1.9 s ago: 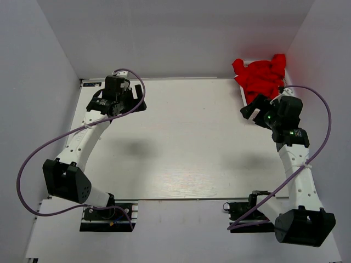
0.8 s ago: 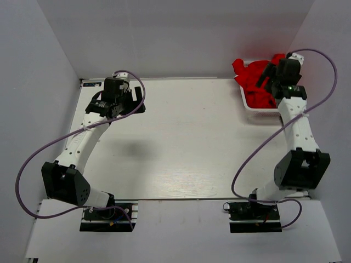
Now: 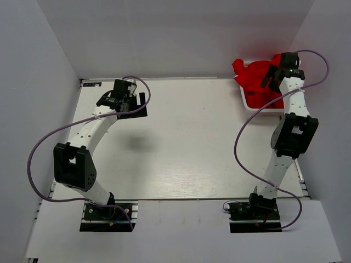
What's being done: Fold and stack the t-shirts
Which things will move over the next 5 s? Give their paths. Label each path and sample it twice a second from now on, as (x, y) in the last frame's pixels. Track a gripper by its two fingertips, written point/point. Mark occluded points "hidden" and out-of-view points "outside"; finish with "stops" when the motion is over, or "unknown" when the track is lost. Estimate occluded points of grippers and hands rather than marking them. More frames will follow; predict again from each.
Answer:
red t-shirt: (260, 83) (260, 83) (260, 83) (263, 82) (249, 52) (198, 91) (181, 130) (175, 146) stops
robot's left gripper: (129, 116)/(146, 114) (129, 116)/(146, 114) (130, 114)/(147, 113) (131, 113)/(148, 111) (132, 111)/(148, 109) (127, 109)/(145, 107) (121, 114)/(139, 110) (131, 126)/(148, 125) (152, 160)/(167, 165) (159, 181)/(173, 189) (156, 180)/(163, 184)
robot's right gripper: (266, 88)/(282, 95) (262, 94)/(274, 99) (268, 98)/(268, 98) (278, 75)/(278, 75) (270, 27)/(270, 27) (216, 42)/(216, 42) (202, 80)/(212, 83) (218, 99)/(233, 101) (219, 118)/(235, 119) (210, 119)/(225, 119) (210, 116)/(225, 117)

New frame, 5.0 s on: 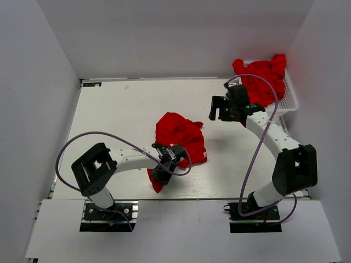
red t-shirt: (175, 146) (176, 146) (180, 141) (179, 141) (178, 140) (179, 140) (188, 122) (189, 74) (189, 63) (192, 86) (183, 129)
robot's left gripper: (157, 180)/(163, 184) (156, 177)/(156, 177) (161, 152)/(161, 152) (153, 148)/(153, 148) (150, 146)/(150, 146) (148, 143)/(148, 143) (145, 99)/(145, 99) (117, 41)/(117, 41) (86, 10)/(86, 10) (75, 8)/(75, 8) (132, 70)/(132, 70)
robot's right gripper: (210, 117)/(225, 117) (206, 119)/(221, 118) (203, 123)/(215, 119) (201, 128)/(211, 122) (195, 127)/(203, 119) (195, 123)/(195, 123) (222, 80)/(222, 80) (275, 29)/(275, 29) (326, 7)/(326, 7) outside (253, 58)/(253, 58)

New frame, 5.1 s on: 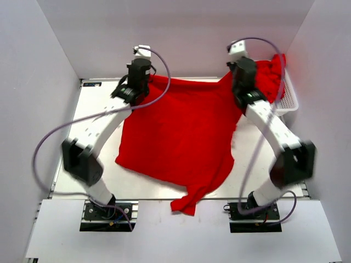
red t-shirt: (182, 134) (179, 126) (175, 122) (175, 124) (175, 126) (174, 129) (174, 130) stops
robot's left gripper: (135, 76)/(135, 76) (131, 88)/(131, 88) (128, 78)/(128, 78) (131, 83)/(131, 83) (131, 89)/(131, 89) (129, 95)/(129, 95) (127, 95)/(127, 95) (127, 99)/(127, 99) (125, 101)/(125, 101) (122, 98)/(122, 98) (116, 104)/(129, 110)
robot's right gripper: (246, 63)/(246, 63) (222, 68)/(222, 68) (216, 71)/(216, 71) (217, 78)/(217, 78) (221, 92)/(221, 92) (220, 108)/(220, 108) (218, 115)/(218, 115) (203, 126)/(203, 126) (205, 130)/(205, 130) (208, 129)/(208, 129) (201, 135)/(210, 132)

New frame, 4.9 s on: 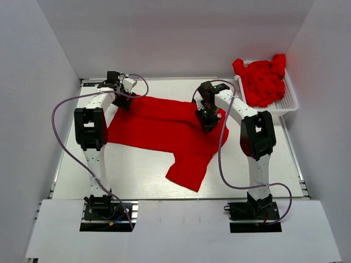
robot's left gripper: (117, 104)/(128, 109) (112, 90)/(127, 96) (111, 101)/(126, 100) (112, 110)/(122, 108) (115, 111)/(123, 110) (120, 110)/(120, 110) (117, 102)/(117, 102) (110, 114)/(121, 114) (107, 100)/(122, 100) (115, 95)/(130, 94) (117, 101)/(131, 100)
robot's right gripper: (205, 134)/(208, 133) (198, 128)/(212, 123) (211, 117)/(227, 117) (213, 121)/(227, 124) (211, 121)/(226, 124) (208, 121)/(223, 124) (202, 124)/(217, 126) (203, 125)/(218, 127) (206, 119)/(218, 121) (206, 122)/(215, 124) (212, 123)/(212, 123)

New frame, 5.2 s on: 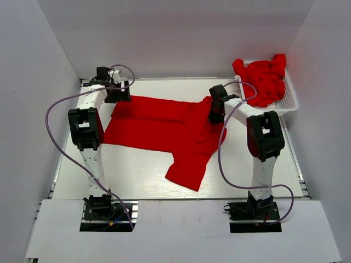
robot's left gripper: (117, 102)/(131, 101) (117, 104)/(131, 103) (117, 107)/(131, 105) (116, 104)/(130, 103) (121, 106)/(135, 105) (119, 110)/(133, 107) (115, 109)/(129, 105) (103, 136)/(119, 127) (107, 158)/(121, 147) (109, 154)/(116, 147) (113, 147)/(113, 147)
robot's right gripper: (212, 123)/(212, 123) (217, 128)/(217, 128) (221, 140)/(221, 140) (211, 123)/(228, 128) (199, 123)/(214, 126) (202, 118)/(217, 121) (205, 111)/(220, 112) (205, 131)/(221, 128) (198, 168)/(211, 158) (197, 167)/(210, 157) (195, 172)/(206, 161)

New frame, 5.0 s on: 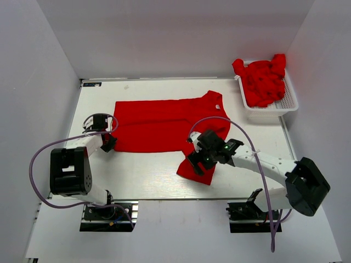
red t-shirt: (175, 130) (175, 130) (175, 129) (176, 126) (174, 123) (173, 120) (173, 117) (173, 116) (172, 115) stops
robot's left gripper: (113, 147)/(113, 147) (116, 146)/(116, 146) (116, 147)/(116, 147) (114, 139)/(114, 139) (115, 132)/(115, 132) (117, 124)/(117, 124) (116, 120)/(116, 120) (115, 117)/(115, 117) (114, 115)/(125, 105) (109, 109)/(122, 100) (126, 113)/(140, 107)
robot's right gripper: (195, 172)/(206, 161) (191, 184)/(202, 173) (196, 172)/(196, 172) (196, 165)/(196, 165) (196, 137)/(196, 137) (200, 114)/(200, 114) (206, 102)/(206, 102) (208, 96)/(208, 96) (200, 100)/(211, 93) (201, 96)/(214, 88) (189, 109)/(201, 104)

